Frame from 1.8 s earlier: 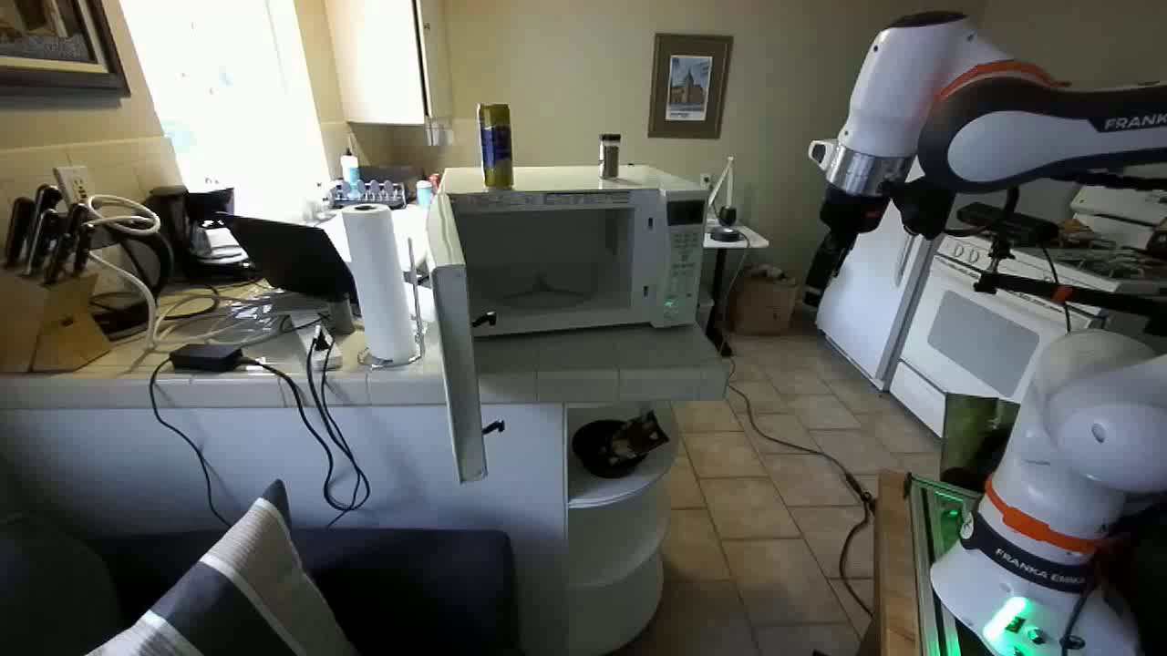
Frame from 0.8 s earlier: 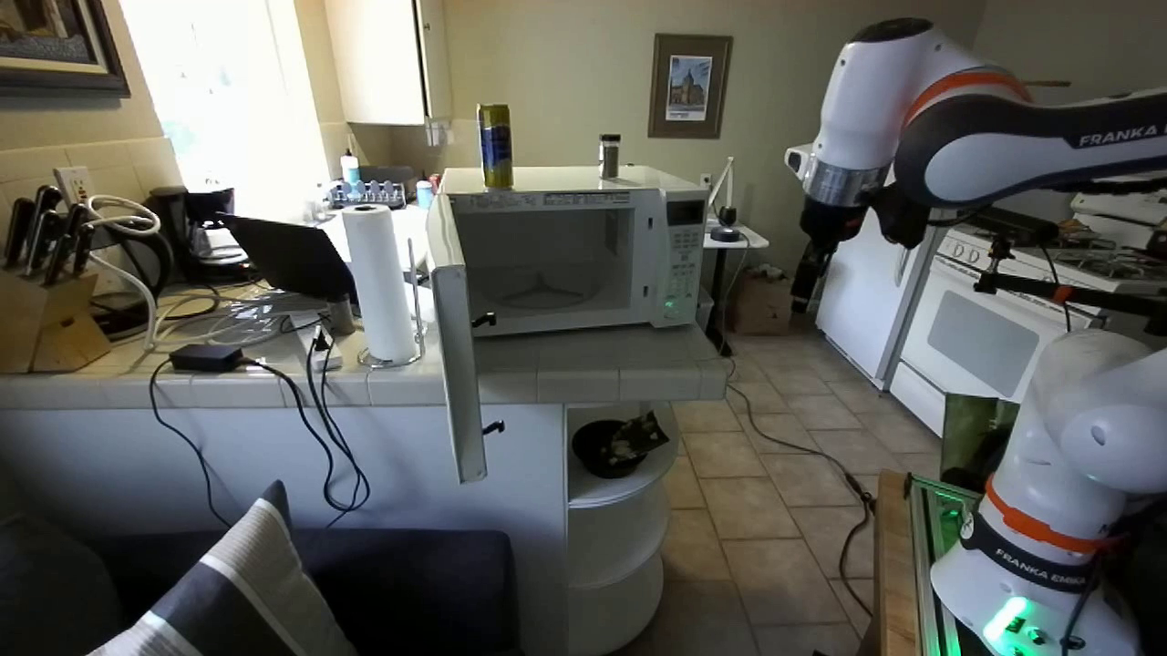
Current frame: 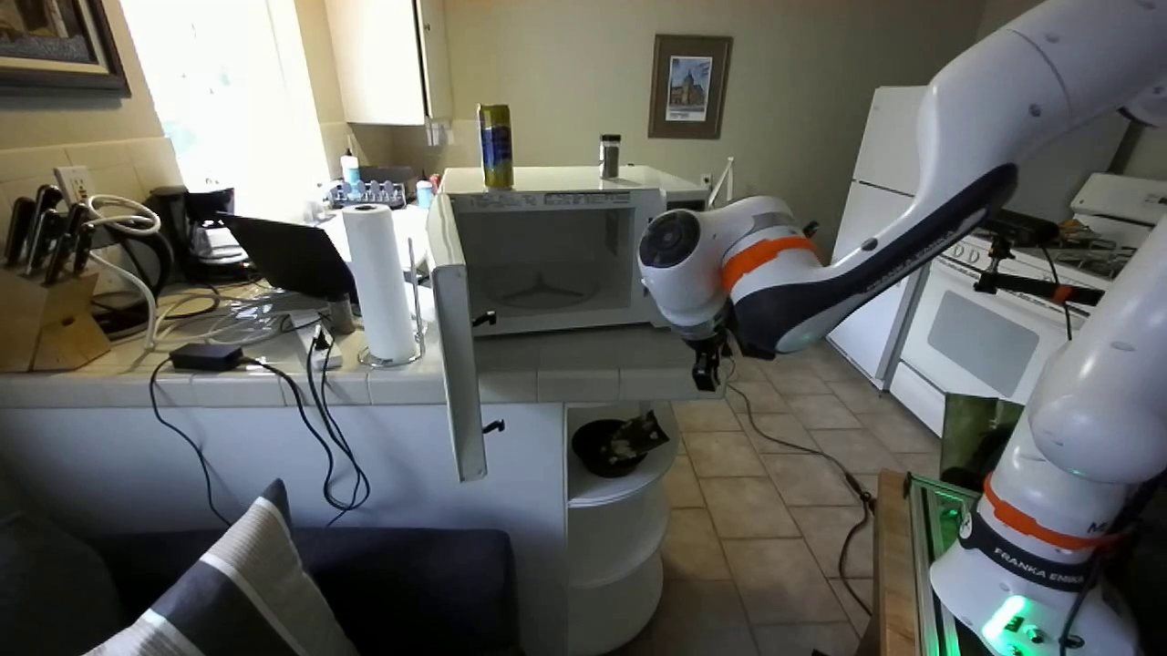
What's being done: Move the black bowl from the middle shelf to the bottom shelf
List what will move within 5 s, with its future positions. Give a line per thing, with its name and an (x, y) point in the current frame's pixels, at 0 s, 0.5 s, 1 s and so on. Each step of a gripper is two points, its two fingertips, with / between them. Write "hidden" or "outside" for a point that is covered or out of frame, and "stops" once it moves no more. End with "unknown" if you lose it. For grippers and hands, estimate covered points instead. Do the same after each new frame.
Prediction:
gripper: (717, 331)/(713, 379) (684, 357)/(684, 403) (680, 357)/(681, 404) (655, 414)/(657, 462) (648, 441)/(646, 487) (650, 453)/(645, 497) (649, 452)/(644, 495) (641, 432)/(635, 472) (627, 435)/(622, 472) (611, 448)/(608, 485) (605, 457)/(603, 494)

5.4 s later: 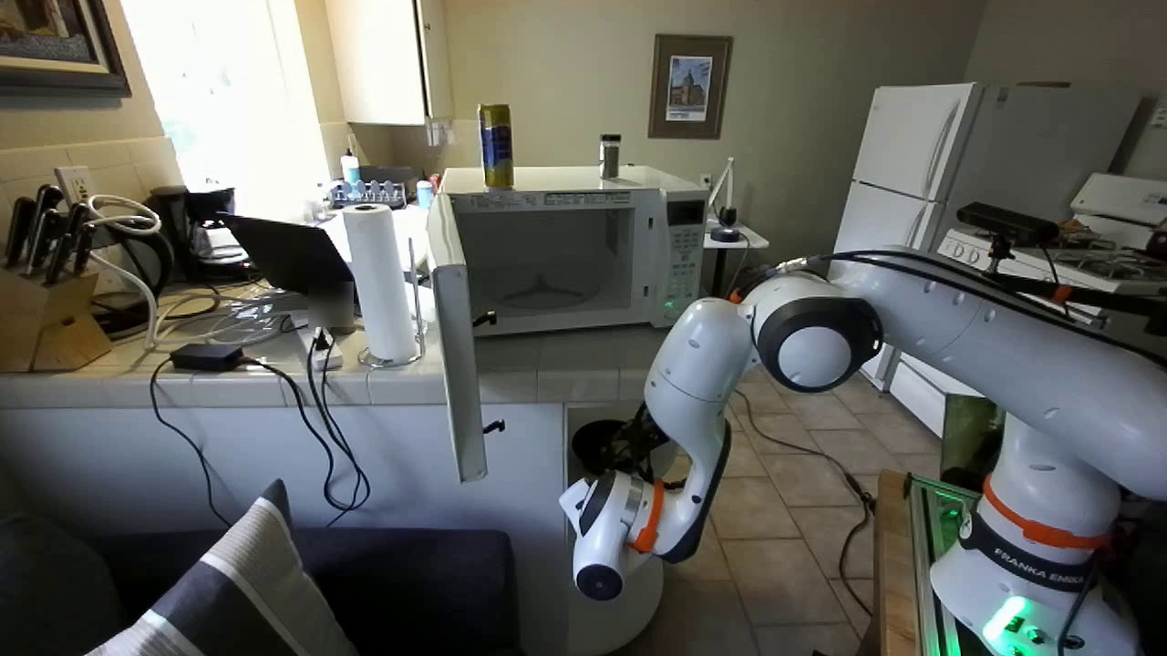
black bowl: (609, 448) (609, 447) (609, 446) (610, 443) (611, 441) (609, 478) (617, 511) hidden hidden hidden hidden
gripper: (606, 457)/(604, 494) (611, 448)/(607, 485) (617, 439)/(613, 468) (614, 459)/(613, 467) (606, 475)/(606, 478) (605, 512)/(604, 515) (617, 547)/(616, 551) (640, 551)/(640, 555) (646, 550)/(645, 554) (646, 559)/(645, 563) (651, 567)/(650, 570)

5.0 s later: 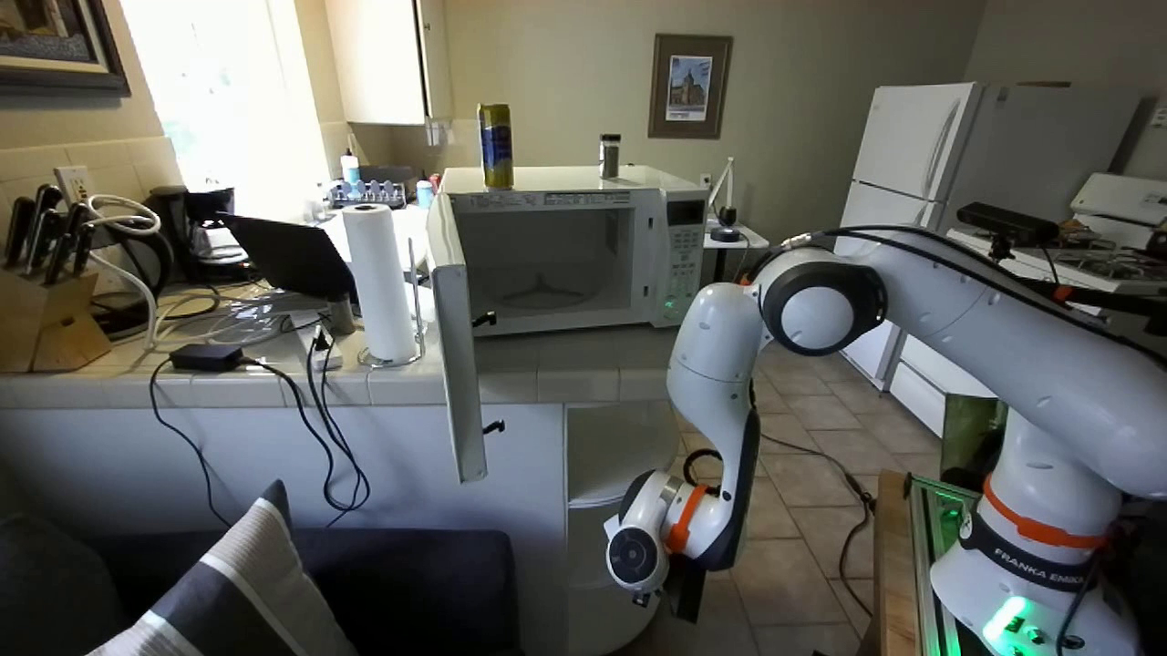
black bowl: hidden (627, 525) (620, 532) (613, 535) stops
gripper: (651, 567)/(650, 570) (634, 552)/(634, 555) (619, 565)/(619, 569) (610, 553)/(611, 556) (609, 548)/(610, 551) (611, 549)/(611, 552) (614, 552)/(615, 555) (621, 548)/(622, 555) (615, 545)/(621, 576) (608, 575)/(620, 617) (615, 607)/(623, 654)

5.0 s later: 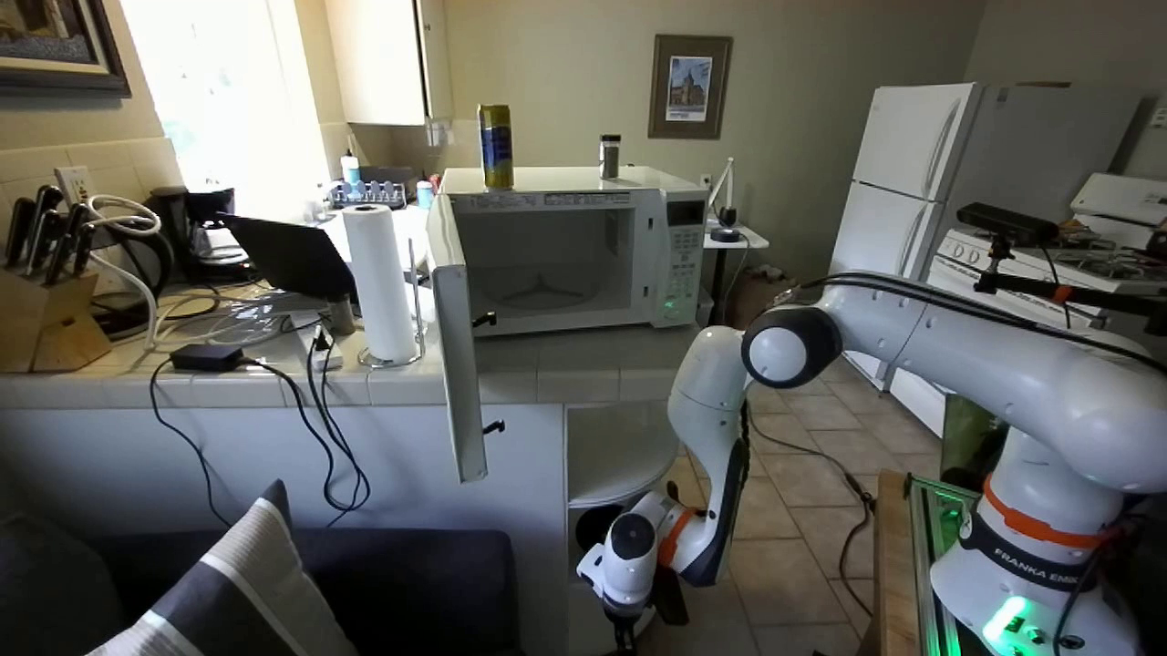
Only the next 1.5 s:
gripper: (615, 607)/(623, 654) (637, 612)/outside (675, 581)/(672, 627) (694, 540)/(690, 585)

